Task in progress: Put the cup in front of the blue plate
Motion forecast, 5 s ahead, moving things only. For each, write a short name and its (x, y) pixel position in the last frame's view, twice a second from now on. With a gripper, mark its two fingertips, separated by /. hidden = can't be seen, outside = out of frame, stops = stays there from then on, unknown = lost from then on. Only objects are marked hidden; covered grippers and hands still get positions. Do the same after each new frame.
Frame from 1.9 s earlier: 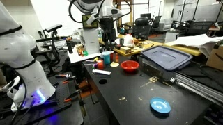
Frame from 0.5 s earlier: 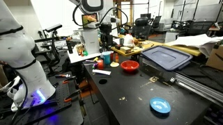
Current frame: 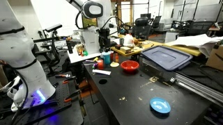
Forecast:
gripper: (107, 52)/(102, 49) (104, 54)/(98, 51) (101, 54)/(93, 52) (99, 54)/(91, 53) (100, 57)/(91, 56) (101, 60)/(92, 59) (103, 60)/(94, 60) (104, 60)/(96, 61) (105, 60)/(96, 61) (104, 59)/(96, 60) (102, 59)/(94, 60)

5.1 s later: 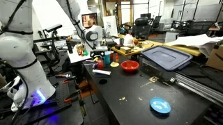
orange cup with white egg: (100, 63) (100, 63) (100, 63) (101, 62) (103, 60) (106, 61) (107, 63) (107, 66) (109, 69) (111, 70) (114, 73)
gripper: (102, 60)/(94, 60) (104, 61)/(96, 63) (102, 62)/(98, 63) (103, 62)/(98, 63) (106, 61)/(101, 62) (109, 61)/(103, 61) (110, 63)/(105, 62) (111, 67)/(106, 65) (113, 71)/(109, 69) (115, 71)/(110, 69) (115, 71)/(110, 70)

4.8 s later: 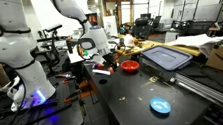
orange cup with white egg: (111, 70) (119, 78) (126, 86) (141, 103) (146, 113) (145, 114) (145, 115) stops
gripper: (115, 71)/(110, 69) (116, 74)/(112, 72) (130, 88)/(125, 84) (144, 107)/(139, 101) (148, 118)/(143, 110) (147, 119)/(143, 111) (152, 122)/(146, 109) (163, 110)/(154, 100) (160, 95)/(152, 88) (149, 73)/(141, 69) (137, 64)/(130, 61)

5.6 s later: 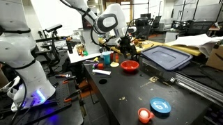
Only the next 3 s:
gripper: (134, 60)/(127, 58) (133, 54)/(124, 54) (130, 51)/(122, 50) (129, 49)/(121, 49) (124, 46)/(116, 46) (117, 44)/(110, 44) (114, 43)/(107, 43)

